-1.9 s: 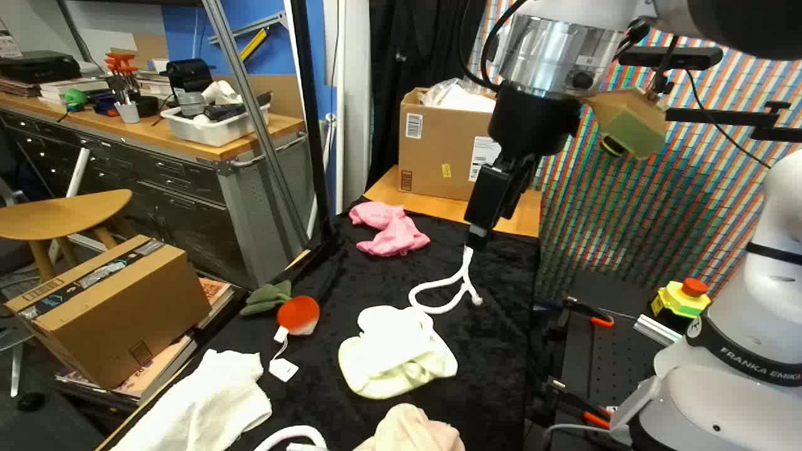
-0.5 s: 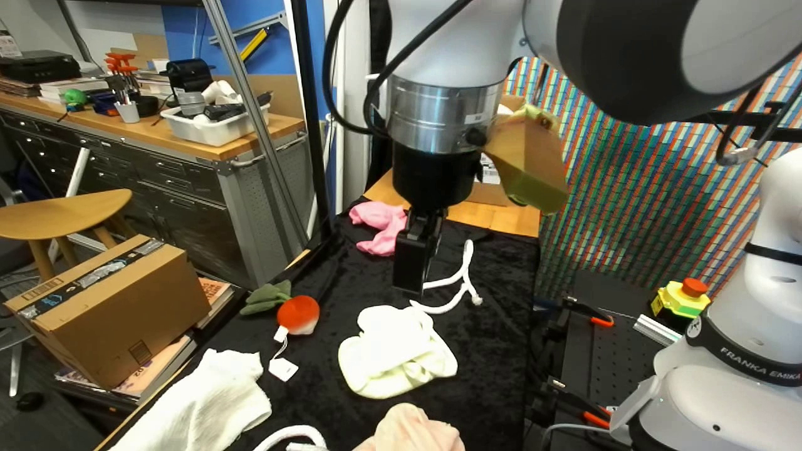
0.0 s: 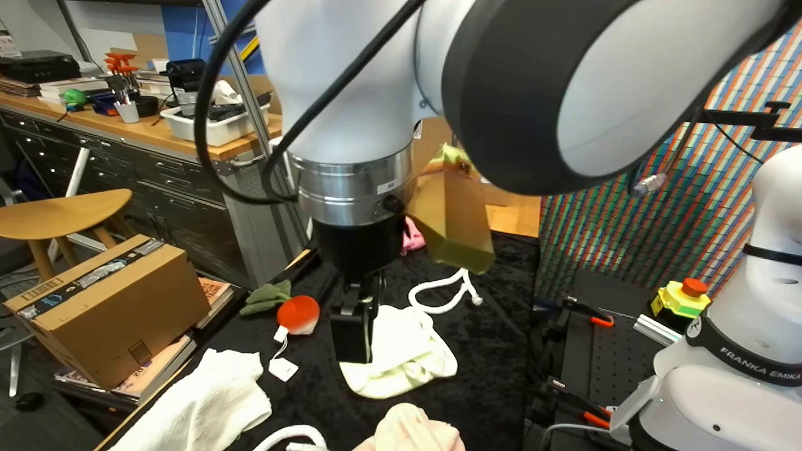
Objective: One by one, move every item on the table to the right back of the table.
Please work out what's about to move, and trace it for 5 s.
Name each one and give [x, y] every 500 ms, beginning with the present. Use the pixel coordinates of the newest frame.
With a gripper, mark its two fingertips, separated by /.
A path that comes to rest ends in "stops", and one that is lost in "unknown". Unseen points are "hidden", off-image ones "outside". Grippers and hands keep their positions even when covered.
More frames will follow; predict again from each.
thick white rope: [291, 443] [291, 443] [291, 443] [291, 443] [291, 443] [291, 443] [291, 443] [287, 442] [278, 431] [266, 384] [293, 301]
gripper: [374, 288]/[362, 352] [338, 354]/[341, 427] [305, 400]/outside [287, 425]/outside [286, 439]/outside [282, 430]/outside [281, 439]/outside outside [275, 431]/[274, 438] [269, 342]/[267, 348] [293, 222]/[289, 225]

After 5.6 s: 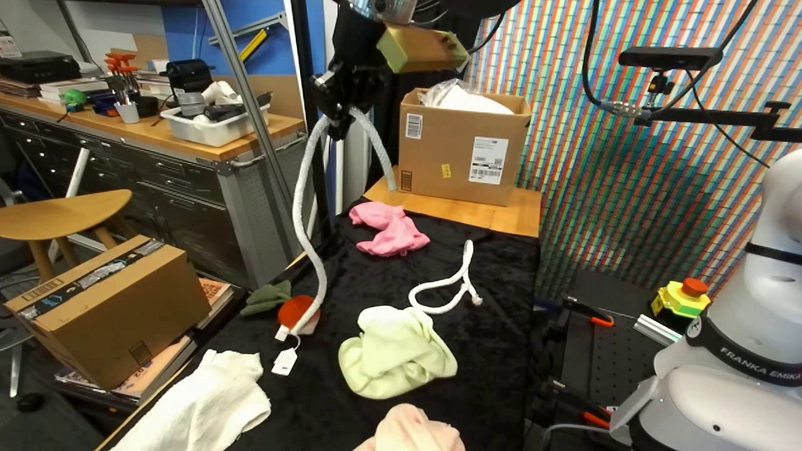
thick white rope: [326, 200] [353, 171] [373, 164] [381, 191] [389, 218] [384, 229] [379, 225] [380, 220] [380, 218] [379, 217] [358, 244]
gripper: [338, 134]/[334, 135] [368, 101]/[363, 101] [389, 91]/[385, 90] [405, 139]/[401, 139] [411, 192]/[407, 192] [399, 217]/[396, 217] [380, 207]/[377, 206] [380, 197]/[376, 196] [388, 198]/[368, 193] [383, 196]/[349, 188] [356, 182]/[317, 176]

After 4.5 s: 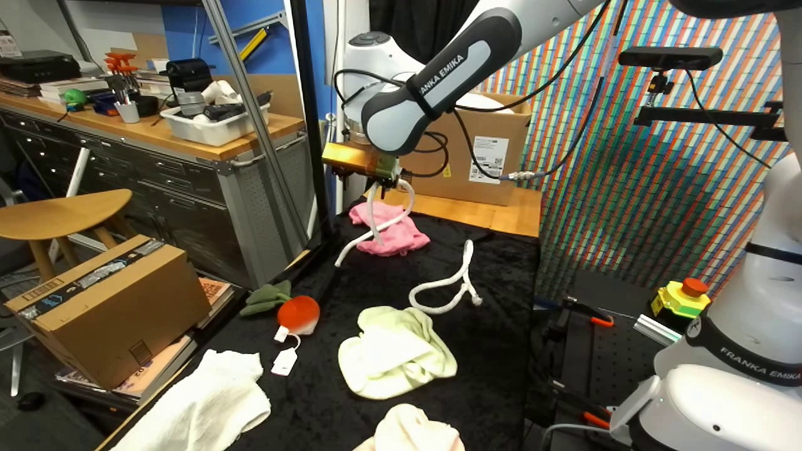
thick white rope: [378, 217] [358, 244] stops
gripper: [382, 195]/[347, 188] [355, 181]/[317, 175] [372, 189]/[332, 188] [420, 227]/[379, 234] [465, 261]/[423, 268] [486, 269]/[443, 267] [486, 275]/[442, 265] [485, 286]/[441, 271] [486, 277]/[444, 263] [484, 262]/[447, 249] [487, 263]/[453, 252]

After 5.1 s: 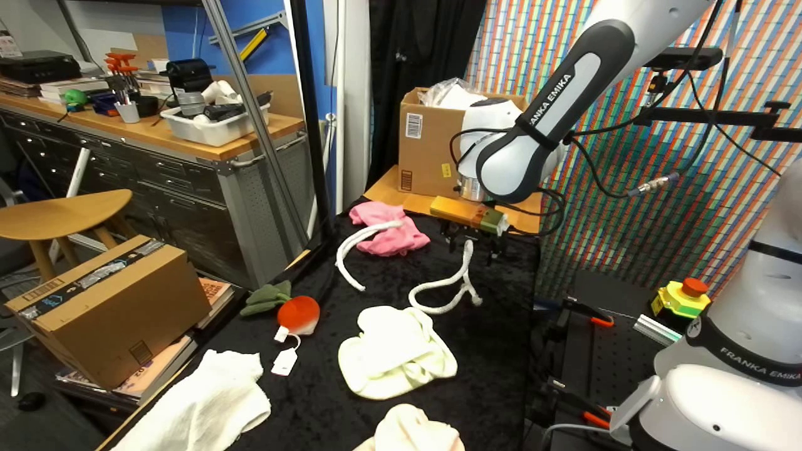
white rope with knotted ends: [451, 283] [451, 283] [451, 283] [451, 282] [448, 278] [429, 252] [402, 218] [386, 194] [373, 213] [369, 229] [371, 237]
gripper: [488, 262]/[453, 251] [486, 256]/[453, 245] [481, 259]/[455, 251] [471, 260]/[464, 257] [467, 249]/[463, 248] [444, 211]/[440, 210] [413, 168]/[409, 166] [398, 140]/[394, 138] [386, 167]/[382, 165] [387, 193]/[383, 191] [404, 206]/[401, 205]

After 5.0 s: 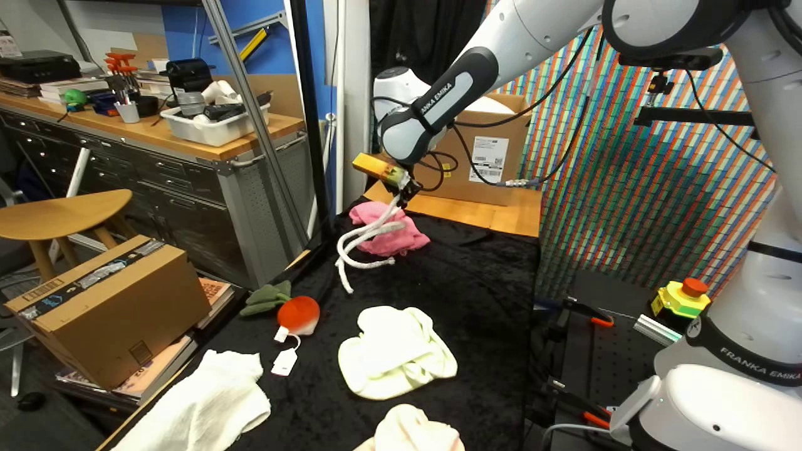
gripper: [404, 206]/[401, 205] [412, 212]/[398, 205] [400, 201]/[370, 192] [358, 198]/[317, 194] [322, 224]/[274, 232] [313, 250]/[273, 271] [315, 272]/[286, 301] [314, 288]/[288, 319] [314, 295]/[289, 325] [307, 304]/[292, 322] [299, 308]/[294, 313]

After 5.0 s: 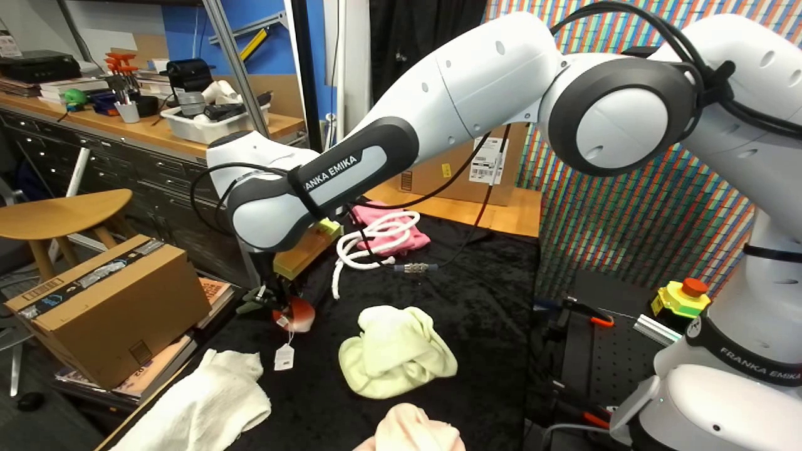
red plush radish with green leaves: [282, 309] [289, 282] [323, 246] [362, 230] [382, 228] [385, 222] [385, 220] [381, 238] stops
gripper: [299, 308]/[294, 313] [306, 277]/[300, 281] [337, 241]/[331, 244] [377, 227]/[371, 229] [389, 228]/[382, 228] [389, 221]/[383, 220] [396, 221]/[380, 216] [403, 220]/[371, 211] [396, 216]/[360, 210] [352, 217]/[305, 224] [284, 261]/[229, 286]

